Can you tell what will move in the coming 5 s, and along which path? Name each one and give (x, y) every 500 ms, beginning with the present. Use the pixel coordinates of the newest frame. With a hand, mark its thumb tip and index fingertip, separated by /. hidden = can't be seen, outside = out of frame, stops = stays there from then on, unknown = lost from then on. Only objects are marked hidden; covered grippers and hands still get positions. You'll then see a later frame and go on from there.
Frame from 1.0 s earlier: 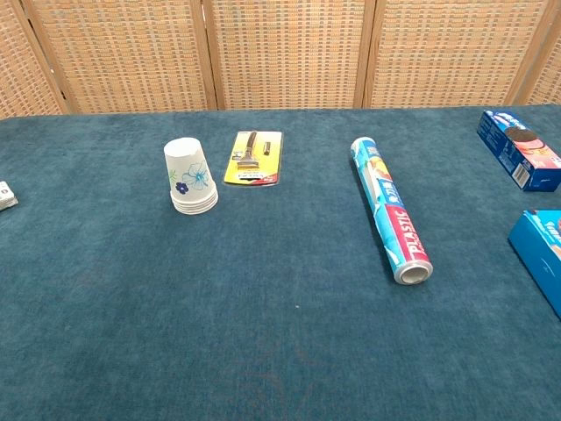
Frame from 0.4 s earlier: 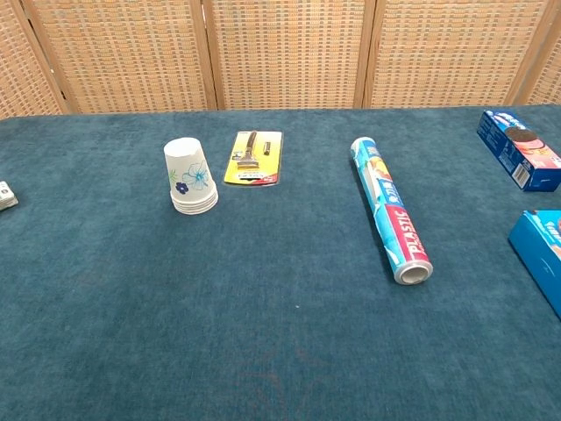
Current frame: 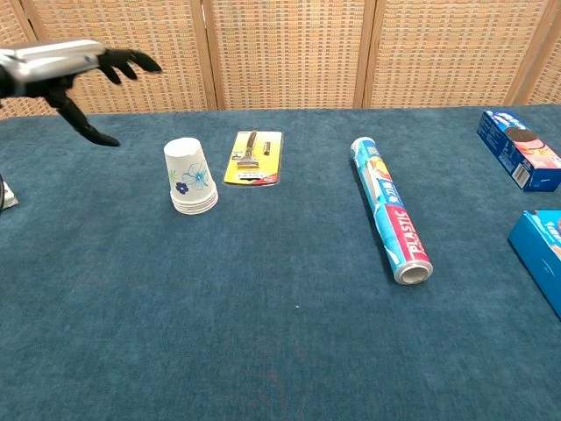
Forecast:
white floral paper cup: (189, 173) (189, 173) (192, 173) (181, 143) (185, 83) (247, 71) (320, 74) (344, 80) (349, 83) stops
stack of white paper cups: (191, 179) (191, 179) (194, 179) (185, 149) (196, 88) (262, 74) (336, 77) (360, 83) (366, 86) (372, 87) (379, 89)
left robot hand: (118, 144)/(160, 70) (155, 164)/(187, 116) (178, 174)/(199, 142) (167, 145)/(181, 114) (165, 82)/(171, 56) (224, 65)/(231, 55) (297, 66)/(298, 55) (321, 70)/(321, 60) (327, 74)/(327, 64) (334, 77)/(333, 69) (331, 79)/(331, 70)
right robot hand: outside outside outside outside outside outside (508, 84)/(483, 26) (468, 96)/(446, 43) (424, 90)/(406, 45) (409, 67)/(393, 53) (415, 66)/(403, 56)

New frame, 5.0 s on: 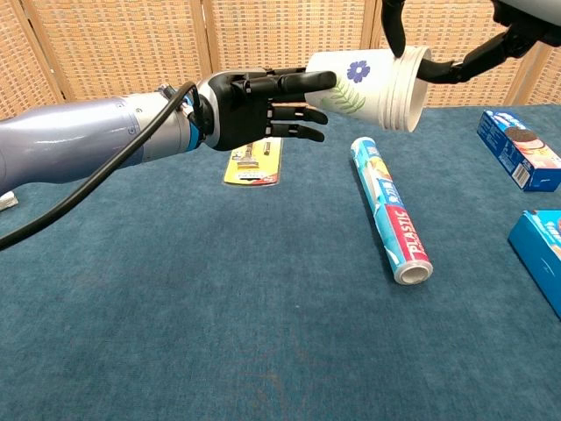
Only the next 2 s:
white floral paper cup: (356, 86) (291, 69) (169, 96) (129, 179) (138, 191)
stack of white paper cups: (373, 89) (456, 96) (524, 153) (503, 196) (449, 207)
left robot hand: (336, 80)/(335, 71) (271, 63)/(270, 54) (153, 96)/(159, 64) (115, 179)/(134, 151) outside
right robot hand: (409, 67)/(398, 56) (487, 60)/(471, 47) (559, 123)/(548, 116) (557, 165)/(508, 134) outside

